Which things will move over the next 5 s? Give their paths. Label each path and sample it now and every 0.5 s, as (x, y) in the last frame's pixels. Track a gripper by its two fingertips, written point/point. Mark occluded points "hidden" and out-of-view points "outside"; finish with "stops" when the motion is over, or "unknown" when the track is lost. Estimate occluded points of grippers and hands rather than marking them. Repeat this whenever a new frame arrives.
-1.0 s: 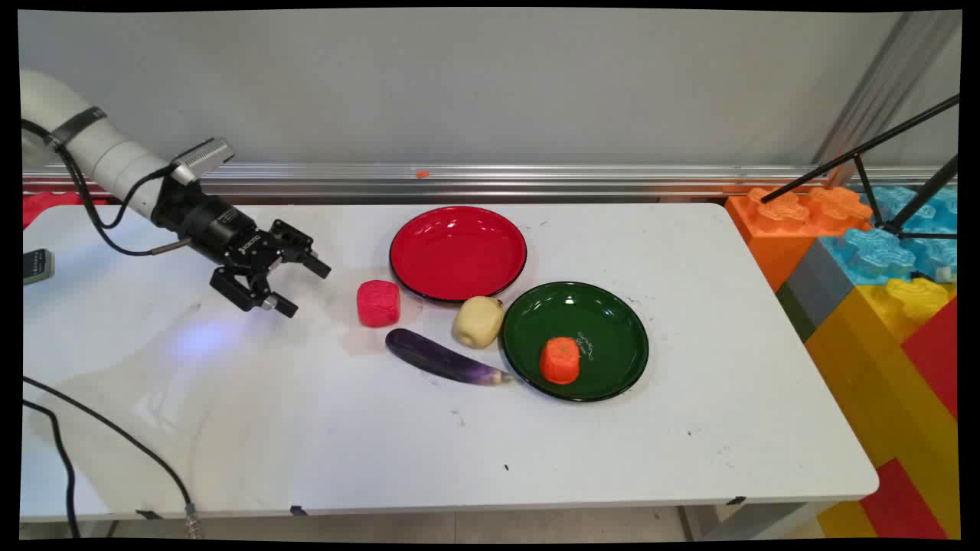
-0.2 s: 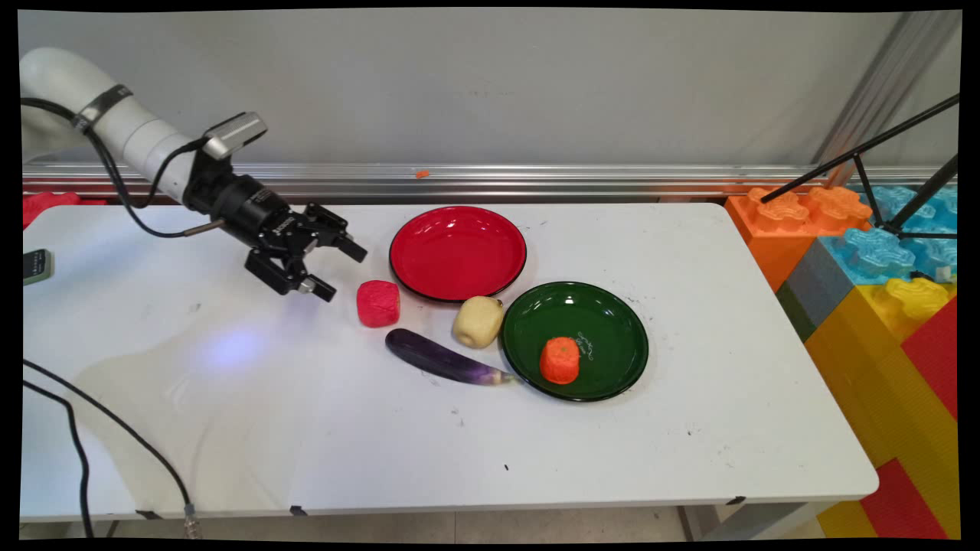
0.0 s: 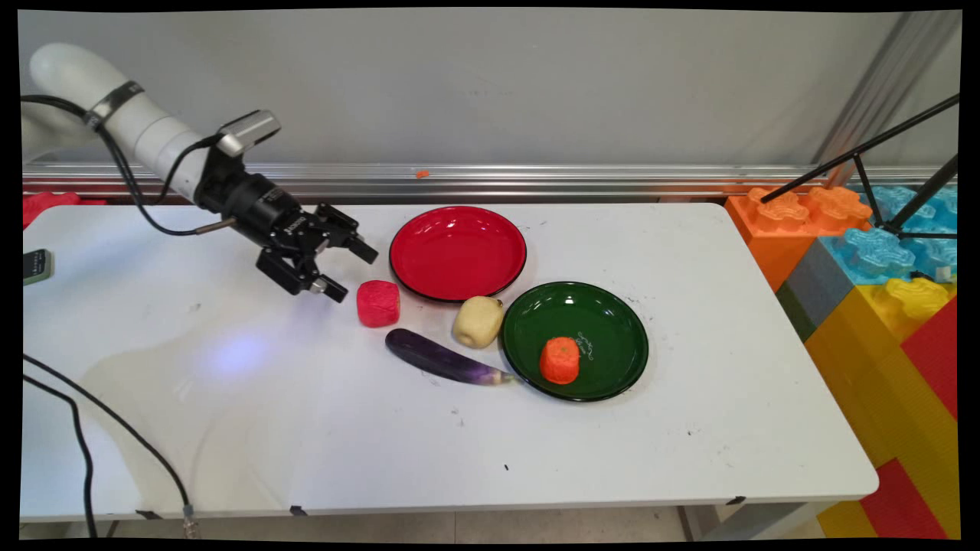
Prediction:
black two-finger gripper: (341, 295)/(374, 257) (376, 302)/(401, 265) (412, 310)/(432, 274) (452, 316)/(468, 281) (487, 330)/(499, 294) (515, 342)/(526, 304) (532, 351)/(542, 311) (544, 358)/(554, 317) (556, 365)/(566, 323) (563, 366)/(573, 330) (564, 364)/(573, 335)

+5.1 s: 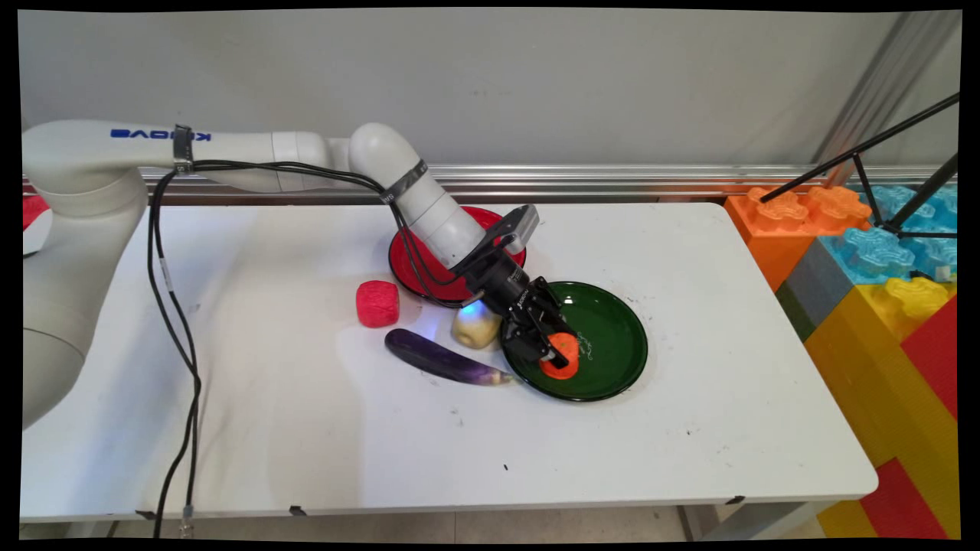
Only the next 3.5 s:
orange block: (559, 357) (553, 349) (546, 336) (509, 329) (465, 327) (423, 338) (396, 356) (384, 367)
black two-finger gripper: (563, 364)/(573, 335) (558, 357)/(567, 327) (549, 343)/(560, 311) (507, 336)/(524, 305) (460, 334)/(482, 304) (416, 345)/(440, 314) (388, 364)/(411, 331) (377, 375)/(398, 341)

